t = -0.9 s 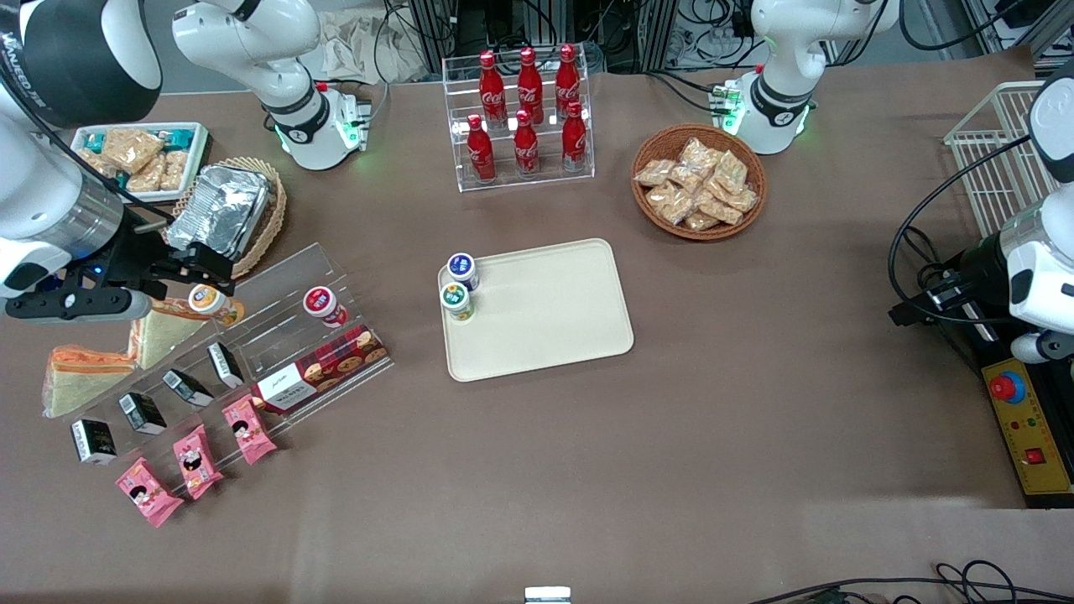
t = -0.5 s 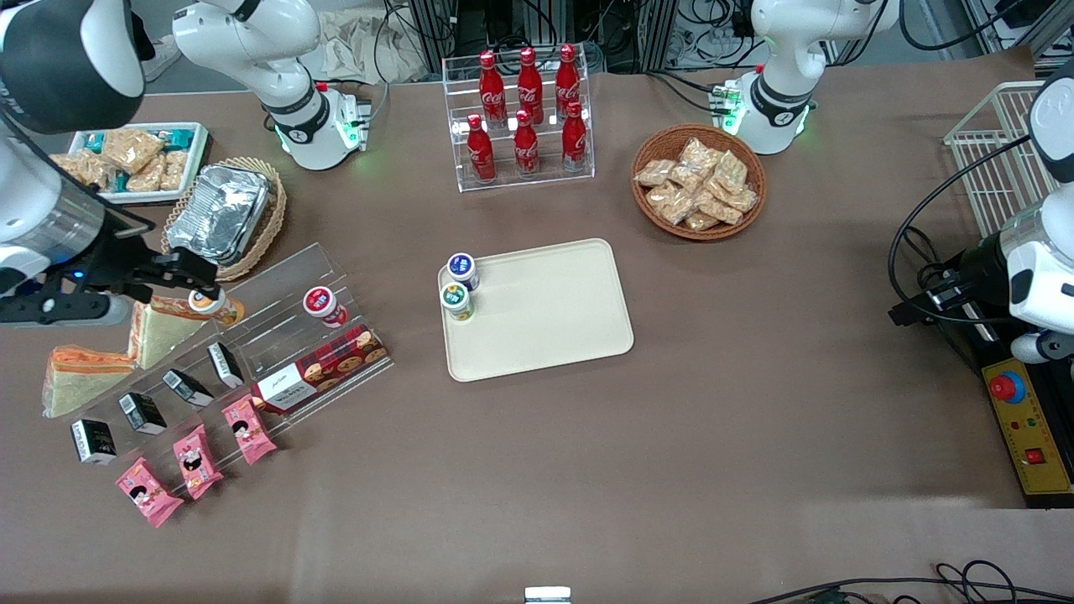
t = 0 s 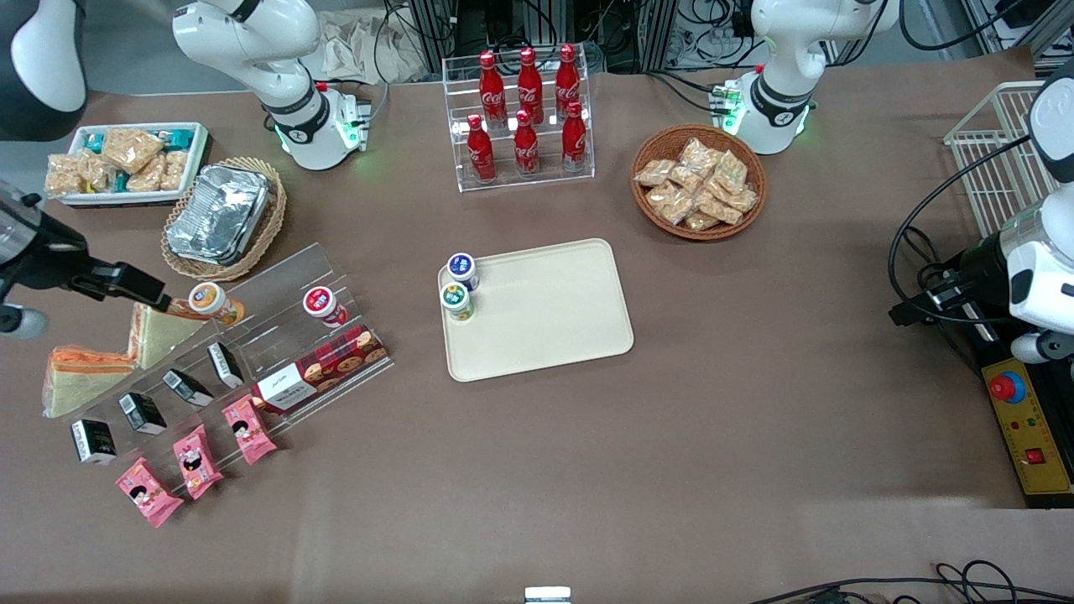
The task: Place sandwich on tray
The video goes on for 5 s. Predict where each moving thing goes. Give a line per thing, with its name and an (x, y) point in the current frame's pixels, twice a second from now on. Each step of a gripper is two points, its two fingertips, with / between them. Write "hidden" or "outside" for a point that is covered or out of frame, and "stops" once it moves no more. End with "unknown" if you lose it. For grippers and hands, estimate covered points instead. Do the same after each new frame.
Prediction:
wrapped triangular sandwich: (84, 376) (84, 376) (84, 376) (84, 376) (84, 376) (84, 376) (84, 376) (81, 378) (79, 379) (70, 373) (86, 348)
gripper: (110, 295)/(168, 305) (41, 285)/(77, 320) (13, 299)/(21, 348) (25, 316)/(29, 364) (41, 324)/(48, 371) (47, 337)/(55, 382) (65, 347)/(73, 391) (80, 361)/(87, 390) (82, 369)/(86, 383) (71, 366)/(72, 375) (57, 334)/(57, 345)

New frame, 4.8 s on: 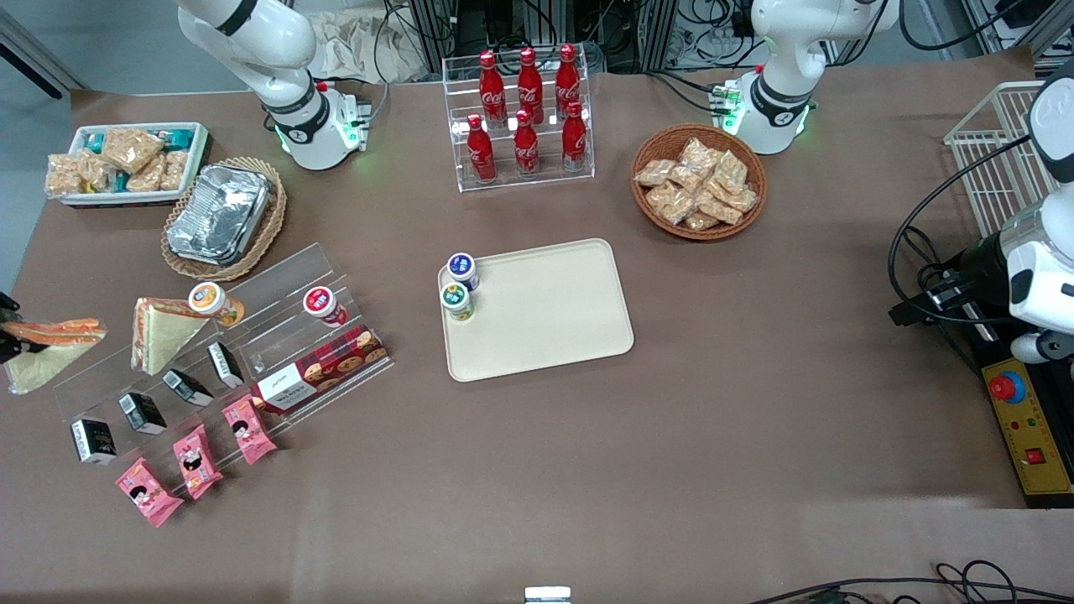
wrapped triangular sandwich: (49, 351) (170, 341) (283, 332) (344, 333) (405, 334) (442, 337) (461, 342) (495, 331) (517, 327) (526, 332) (527, 334)
gripper: (46, 339)/(46, 349) (149, 333)/(149, 345) (292, 324)/(293, 336) (396, 317)/(396, 329) (432, 327)/(432, 337) (446, 333)/(446, 343) (472, 337)/(471, 346) (508, 326)/(507, 334) (533, 317)/(533, 325) (539, 325)/(538, 343) (537, 316)/(537, 352)

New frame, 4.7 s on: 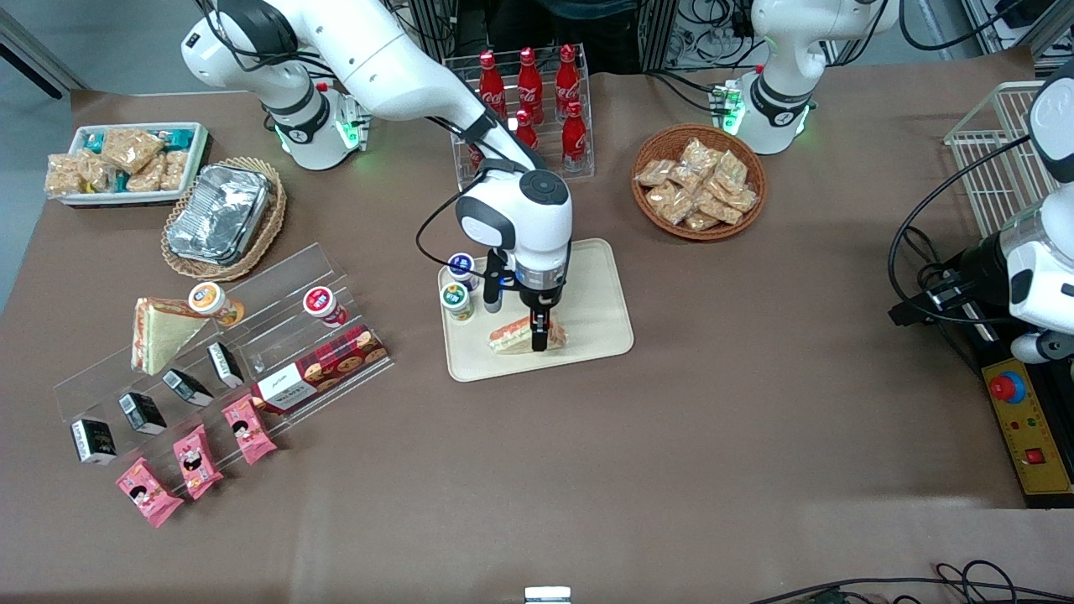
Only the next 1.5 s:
gripper: (540, 322)/(539, 350) (531, 310)/(534, 347) (510, 273)/(536, 308) (471, 245)/(517, 270)

